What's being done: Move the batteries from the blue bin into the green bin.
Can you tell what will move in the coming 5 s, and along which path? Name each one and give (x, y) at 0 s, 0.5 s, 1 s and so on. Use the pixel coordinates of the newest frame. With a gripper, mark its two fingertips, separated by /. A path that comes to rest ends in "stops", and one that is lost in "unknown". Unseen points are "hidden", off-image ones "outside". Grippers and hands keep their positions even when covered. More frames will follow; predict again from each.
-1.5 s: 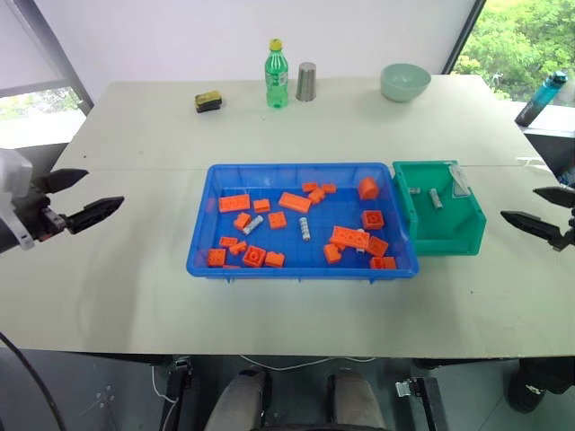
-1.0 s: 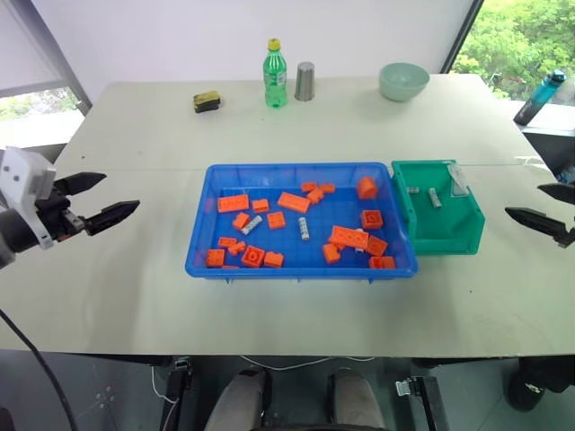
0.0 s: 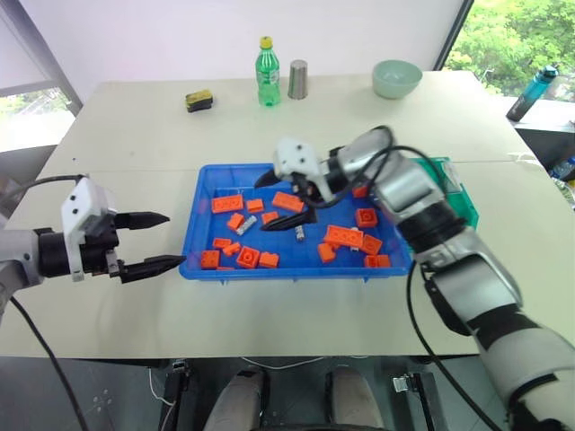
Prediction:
grey battery: (245, 225) (242, 226) (238, 227) (240, 229) (248, 231) (296, 164) (420, 179) (433, 224) (435, 226) (437, 227) (441, 229)
grey battery: (299, 228) (295, 228) (291, 228) (291, 228) (293, 229) (301, 228) (303, 228) (298, 228) (301, 228) (317, 212) (389, 168)
left gripper: (170, 219)/(186, 258) (154, 215)/(177, 252) (138, 212)/(168, 246) (140, 204)/(171, 237) (143, 201)/(173, 235) (200, 198)/(224, 234) (230, 196)/(247, 232) (234, 193)/(251, 231) (233, 198)/(251, 234) (235, 196)/(252, 234) (239, 192)/(256, 230)
right gripper: (254, 186)/(261, 228) (248, 200)/(252, 236) (242, 214)/(243, 244) (242, 221)/(243, 246) (251, 225)/(251, 237) (297, 158)/(294, 168) (425, 178)/(414, 185) (367, 153)/(338, 174) (314, 204)/(297, 226) (319, 209)/(313, 218) (396, 164)/(385, 169)

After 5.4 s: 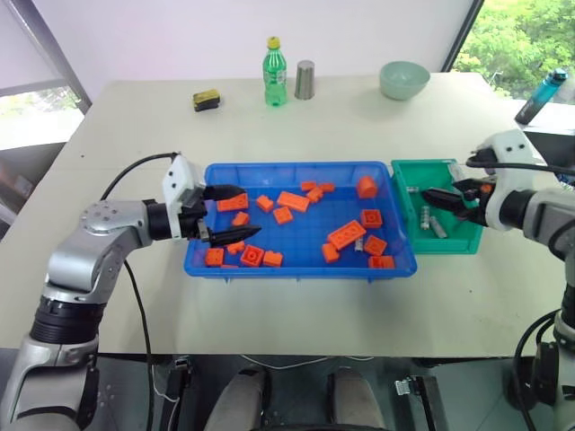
grey battery: (359, 241) (356, 239) (355, 239) hidden hidden (355, 238) (357, 240) (359, 238) (352, 237) (344, 235) (322, 224)
long orange brick: (346, 234) (343, 234) (342, 233) (329, 225) (297, 200) (278, 185) stops
small orange brick: (337, 242) (334, 241) (332, 241) (332, 241) (332, 241) (333, 241) (335, 242) (338, 241) (337, 241) (332, 239) (312, 224)
left gripper: (245, 190)/(261, 227) (247, 191)/(263, 229) (243, 193)/(261, 232) (241, 194)/(260, 232) (244, 191)/(262, 229) (251, 190)/(268, 229) (258, 188)/(273, 228) (253, 190)/(270, 229) (251, 187)/(269, 226) (251, 185)/(269, 223) (254, 181)/(271, 219)
right gripper: (452, 184)/(420, 192) (375, 201)/(376, 232) (334, 217)/(349, 253) (331, 217)/(336, 240) (333, 188)/(321, 210) (353, 182)/(326, 203) (370, 208)/(344, 235) (358, 221)/(339, 250) (347, 227)/(335, 249) (341, 228)/(332, 245) (320, 214)/(312, 231)

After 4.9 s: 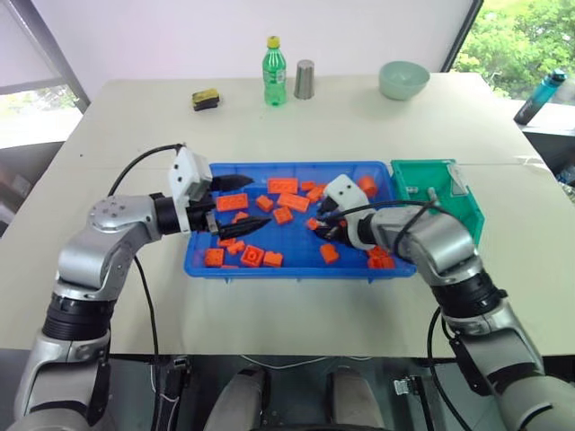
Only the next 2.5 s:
grey battery: (323, 224) (321, 224) (320, 224) (367, 189) (416, 216) (414, 215)
left gripper: (254, 181)/(272, 219) (251, 183)/(268, 221) (252, 183)/(269, 222) (251, 186)/(267, 224) (260, 187)/(273, 227) (208, 163)/(223, 202)
right gripper: (320, 215)/(314, 231) (321, 208)/(307, 232) (325, 218)/(318, 230) (371, 187)/(363, 197) (445, 172)/(413, 197) (520, 164)/(491, 192)

